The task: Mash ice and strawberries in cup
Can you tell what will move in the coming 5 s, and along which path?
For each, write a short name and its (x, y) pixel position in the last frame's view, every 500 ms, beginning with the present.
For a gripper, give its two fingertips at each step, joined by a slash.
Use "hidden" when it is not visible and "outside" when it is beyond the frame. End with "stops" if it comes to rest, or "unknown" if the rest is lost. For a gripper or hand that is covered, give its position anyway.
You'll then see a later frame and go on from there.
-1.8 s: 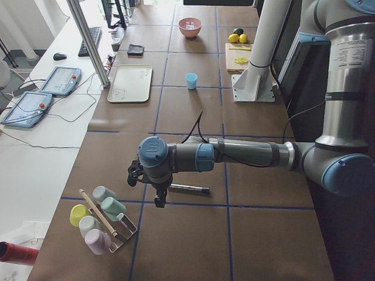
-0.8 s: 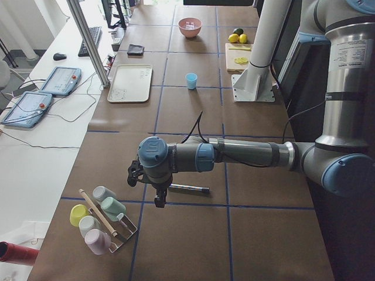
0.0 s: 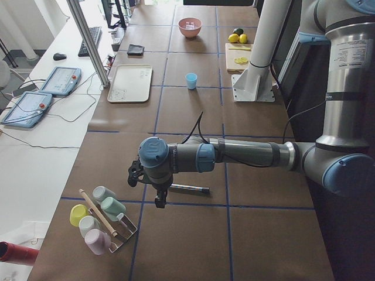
robot's right gripper: outside (184, 6)/(184, 1) (185, 12)/(185, 8) (186, 18)/(185, 14) (187, 21)/(186, 17) (187, 24)/(186, 20) (187, 25)/(187, 21) (188, 26)/(187, 22) (188, 26)/(188, 23) (187, 21)/(187, 19) (183, 11)/(183, 10)

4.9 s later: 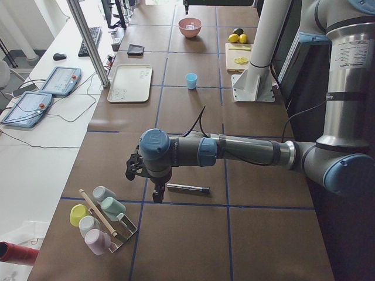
robot's left gripper: (161, 198)/(166, 176) (162, 198)/(166, 176) (162, 198)/(166, 176) (161, 197)/(165, 175) (161, 196)/(165, 174) (161, 196)/(165, 174) (160, 195)/(165, 174) (160, 192)/(164, 170) stops
robot's right gripper: (185, 12)/(185, 10) (177, 22)/(177, 21) (181, 47)/(181, 45) (188, 67)/(188, 65) (191, 75)/(191, 73) (192, 76)/(192, 74) (192, 78)/(192, 70) (187, 67)/(188, 60) (185, 39)/(186, 33) (187, 22)/(186, 16) (191, 17)/(189, 12)

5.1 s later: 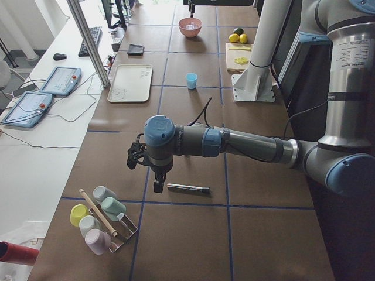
robot's left gripper: (161, 189)/(165, 168) (161, 187)/(165, 166) (162, 187)/(166, 166) (163, 186)/(167, 165) (163, 186)/(167, 165) (163, 186)/(167, 165) (163, 186)/(167, 165) (163, 186)/(167, 164) (164, 184)/(168, 163) (167, 180)/(170, 159) (167, 180)/(171, 159)
robot's right gripper: (191, 18)/(189, 12) (192, 19)/(190, 14) (192, 21)/(191, 16) (190, 23)/(189, 19) (190, 24)/(190, 20) (192, 25)/(191, 21) (193, 26)/(192, 22) (193, 26)/(192, 23) (193, 25)/(193, 23) (195, 13)/(194, 12) (185, 19)/(185, 17)

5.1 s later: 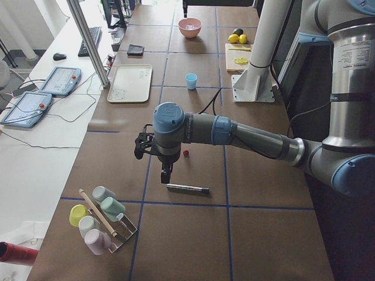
robot's right gripper: (183, 25)/(183, 23) (185, 53)/(186, 51) (191, 71)/(191, 69) (193, 75)/(193, 73) (192, 76)/(193, 72) (190, 75)/(192, 67) (186, 54)/(188, 47) (185, 28)/(186, 22) (185, 14)/(184, 8) (186, 18)/(185, 13) (187, 23)/(187, 18)

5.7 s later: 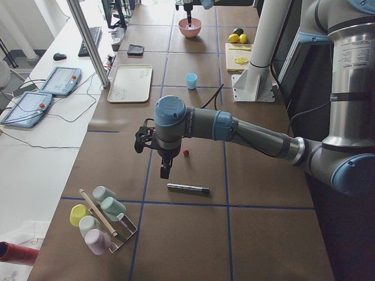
robot's right gripper: (190, 28)/(189, 23) (190, 28)/(190, 24) (191, 29)/(190, 25) (191, 29)/(191, 25) (191, 27)/(191, 26) (189, 14)/(189, 13) (187, 31)/(187, 29) (192, 60)/(192, 58) (192, 73)/(193, 71) stops

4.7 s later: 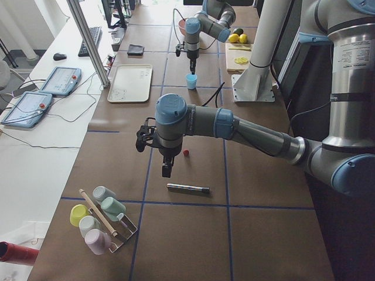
robot's left gripper: (168, 175)/(172, 154) (168, 174)/(172, 154) (168, 168)/(172, 148) (172, 146)/(175, 129) (178, 141)/(179, 126) (179, 153)/(180, 138) (183, 155)/(183, 142) (185, 157)/(186, 145) (185, 157)/(186, 146) (185, 156)/(185, 151) (186, 145)/(187, 141)
robot's right gripper: (193, 75)/(194, 72) (193, 76)/(194, 70) (189, 70)/(190, 62) (177, 50)/(178, 43) (171, 28)/(171, 22) (173, 14)/(172, 9) (174, 12)/(172, 7) stops

